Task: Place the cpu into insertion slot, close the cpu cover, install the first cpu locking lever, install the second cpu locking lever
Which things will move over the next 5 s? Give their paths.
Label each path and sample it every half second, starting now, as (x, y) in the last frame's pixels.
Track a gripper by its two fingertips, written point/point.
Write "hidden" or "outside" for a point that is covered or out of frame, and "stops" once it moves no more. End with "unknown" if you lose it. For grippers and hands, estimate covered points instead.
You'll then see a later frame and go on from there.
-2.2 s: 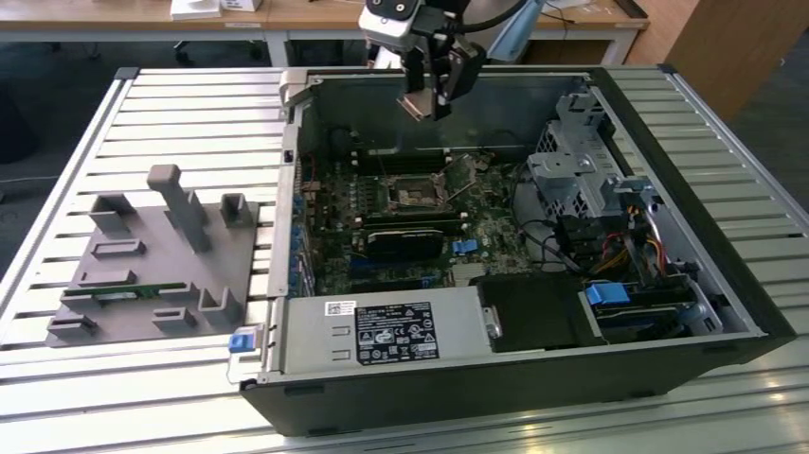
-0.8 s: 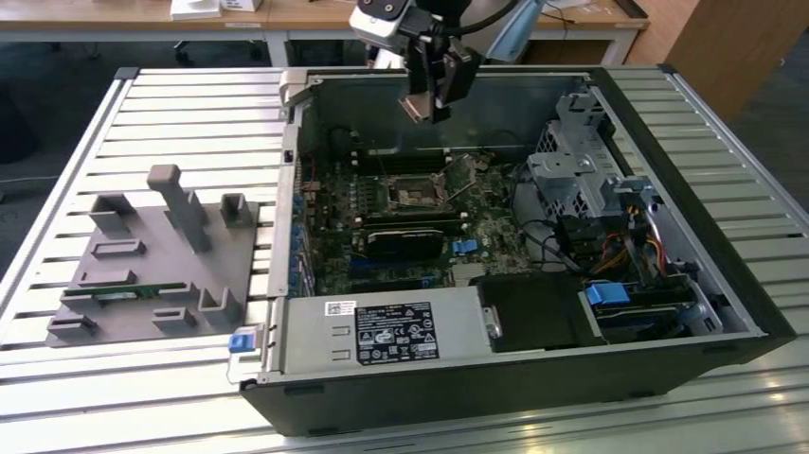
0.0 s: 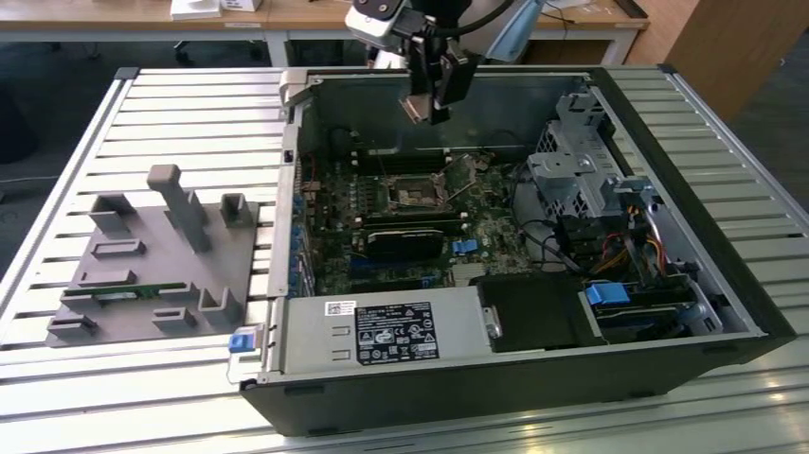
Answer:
silver CPU chip: (423, 107) (424, 109) (425, 111) (425, 113) (426, 115) (426, 118) (426, 121) (426, 124) stops
gripper: (436, 133)/(420, 110) (436, 134)/(421, 111) (435, 137)/(422, 113) (434, 141)/(424, 117) (433, 143)/(424, 119) (432, 146)/(425, 121) (432, 150)/(424, 125) stops

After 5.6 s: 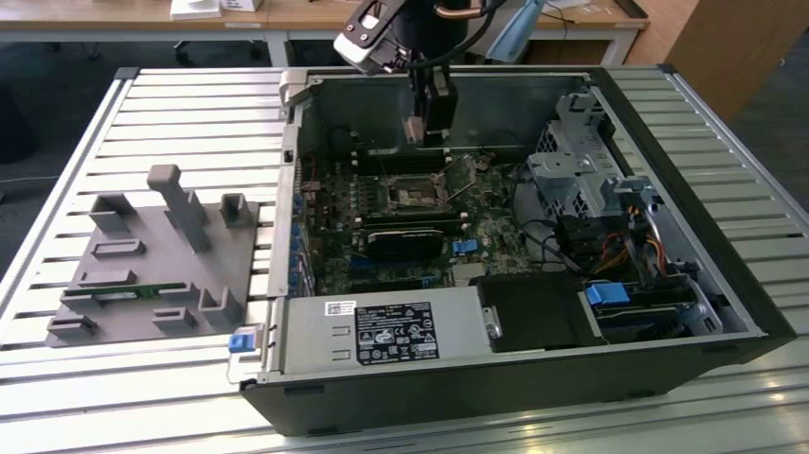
silver CPU chip: (426, 129) (426, 130) (426, 132) (426, 134) (425, 138) (425, 143) (425, 147) stops
gripper: (431, 155)/(423, 131) (431, 157)/(423, 133) (431, 158)/(423, 134) (430, 160)/(423, 136) (429, 164)/(424, 140) (428, 169)/(423, 144) (428, 172)/(421, 148) stops

